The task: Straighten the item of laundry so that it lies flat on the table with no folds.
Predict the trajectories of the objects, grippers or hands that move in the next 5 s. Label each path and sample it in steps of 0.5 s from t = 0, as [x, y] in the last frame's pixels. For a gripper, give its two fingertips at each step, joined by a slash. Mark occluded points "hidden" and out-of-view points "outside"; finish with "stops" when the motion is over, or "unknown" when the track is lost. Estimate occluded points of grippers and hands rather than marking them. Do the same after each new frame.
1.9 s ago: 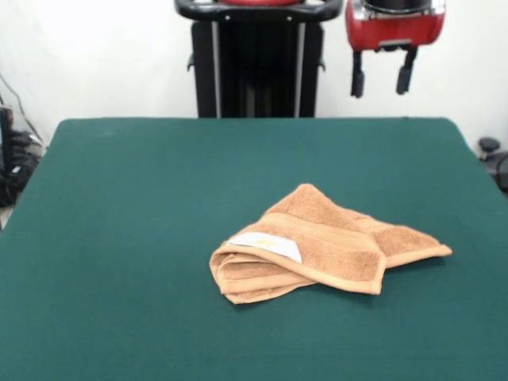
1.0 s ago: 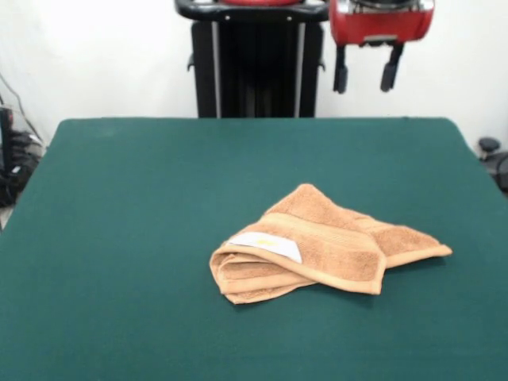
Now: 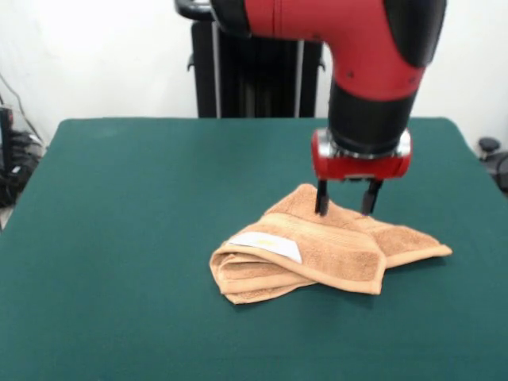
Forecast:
gripper: [365, 216]/[332, 216] [353, 248]/[321, 248] [361, 264]/[329, 263] [398, 262]/[365, 261] [387, 273]/[352, 270] [370, 283]/[337, 279] [379, 280]/[347, 276] [408, 277]/[375, 272] [404, 281]/[372, 275] [403, 283]/[370, 277] [391, 284]/[374, 281]

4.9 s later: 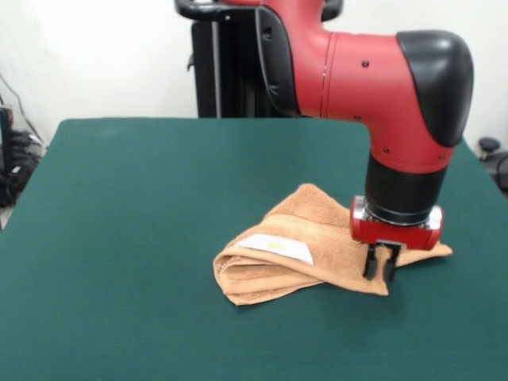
orange towel: [321, 248] [320, 248] [318, 244] [310, 240] [300, 237] [292, 234] [287, 231] [285, 229] [279, 225] [273, 222] [271, 221]
gripper: [390, 284]/[375, 281] [378, 284]/[378, 284] [378, 240]/[378, 240] [337, 185]/[337, 185] [262, 172]/[262, 172] [208, 175]/[208, 175] [195, 167]/[195, 167] [190, 161]/[190, 161] [175, 147]/[175, 147] [168, 139]/[168, 139] [166, 140]/[166, 140]

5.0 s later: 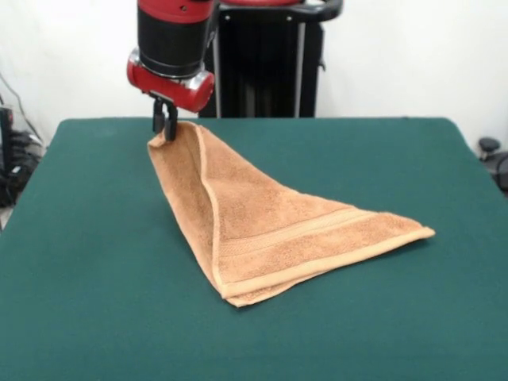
gripper: [166, 140]/[166, 140] [171, 143]/[171, 143] [171, 147]/[171, 147] [180, 155]/[155, 144] [179, 155]/[153, 144] [181, 169]/[154, 158] [197, 221]/[168, 212] [225, 255]/[197, 251] [229, 256]/[200, 255] [245, 254]/[214, 255] [244, 253]/[213, 254]

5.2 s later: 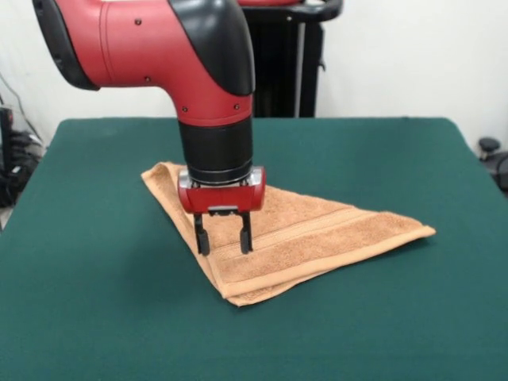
gripper: [245, 253]/[214, 254] [248, 253]/[217, 255] [257, 253]/[226, 254] [259, 251]/[229, 252] [242, 245]/[212, 245] [228, 240]/[197, 239] [220, 237]/[191, 235] [230, 237]/[200, 236] [233, 239]/[204, 238] stops

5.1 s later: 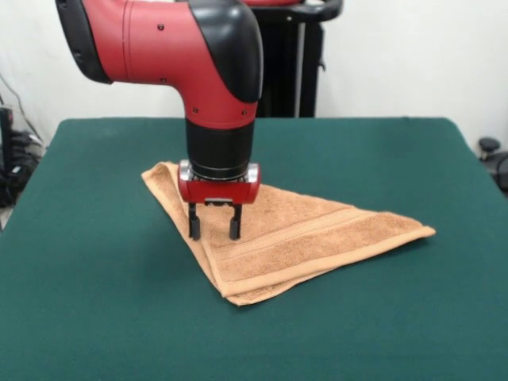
orange towel: [273, 228] [273, 228] [272, 228] [272, 227] [271, 227] [271, 226] [269, 220] [266, 210] [273, 202] [286, 192] [288, 194]
gripper: [233, 240]/[204, 239] [231, 240]/[206, 239] [221, 240]/[221, 240] [221, 237]/[221, 237] [230, 212]/[230, 212] [235, 208]/[235, 208] [245, 189]/[245, 189] [270, 142]/[270, 142] [301, 108]/[301, 108] [303, 105]/[303, 105] [294, 116]/[294, 116]

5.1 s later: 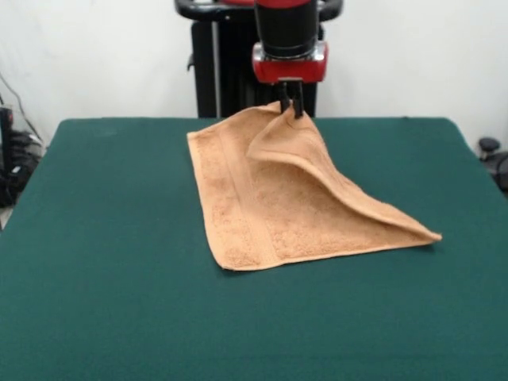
gripper: [295, 117]/[295, 117] [297, 120]/[297, 120] [300, 135]/[300, 135] [302, 156]/[302, 156] [286, 166]/[286, 166] [284, 166]/[284, 166] [285, 166]/[283, 166] [302, 168]/[277, 169] [310, 164]/[283, 164] [302, 162]/[274, 161] [307, 164]/[277, 164]

